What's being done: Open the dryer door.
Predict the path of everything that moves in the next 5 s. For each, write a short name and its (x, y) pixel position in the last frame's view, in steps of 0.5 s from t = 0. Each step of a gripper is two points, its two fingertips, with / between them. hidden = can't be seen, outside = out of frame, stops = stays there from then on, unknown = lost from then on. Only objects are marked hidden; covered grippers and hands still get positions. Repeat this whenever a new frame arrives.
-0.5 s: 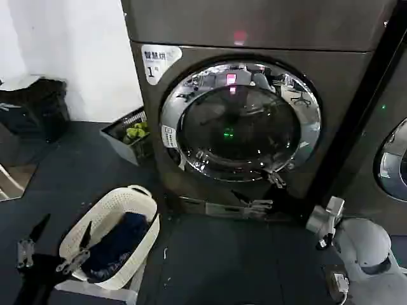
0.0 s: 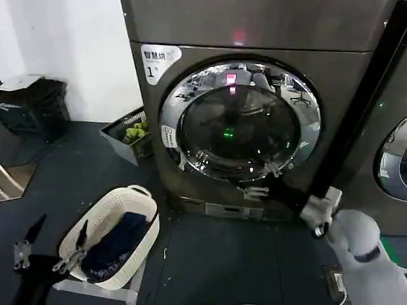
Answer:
round glass dryer door: (240, 121) (240, 121) (240, 121) (241, 121) (240, 123) (239, 130) (237, 140) (238, 149) (242, 155) (246, 161) (259, 170)
robot's left gripper: (42, 219)/(83, 224) (44, 217)/(85, 223) (47, 218)/(88, 224) (50, 218)/(90, 225) (42, 220)/(83, 225) (30, 225)/(69, 228) (37, 190)/(68, 197) (72, 162)/(93, 170) (116, 158)/(132, 169) (161, 155)/(174, 168) (199, 169)/(208, 187)
robot's right gripper: (222, 174)/(237, 156) (192, 164)/(206, 148) (169, 157)/(183, 142) (159, 152)/(173, 137) (154, 157)/(167, 141) (159, 177)/(166, 156) (173, 210)/(172, 185) (193, 239)/(187, 210) (212, 243)/(205, 212) (255, 235)/(254, 204) (311, 202)/(326, 181)

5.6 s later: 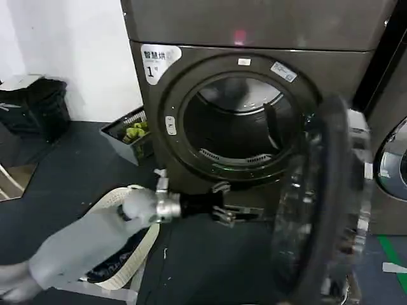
round glass dryer door: (323, 203) (346, 203) (370, 202) (383, 202) stops
robot's left gripper: (239, 190)/(245, 216) (273, 192)/(281, 219) (294, 191)/(304, 217) (307, 180)/(319, 206) (307, 164)/(322, 191) (254, 153)/(270, 179) (181, 186)/(192, 210) (115, 214)/(119, 240) (73, 222)/(69, 249) (74, 222)/(69, 249) (73, 225)/(68, 253)

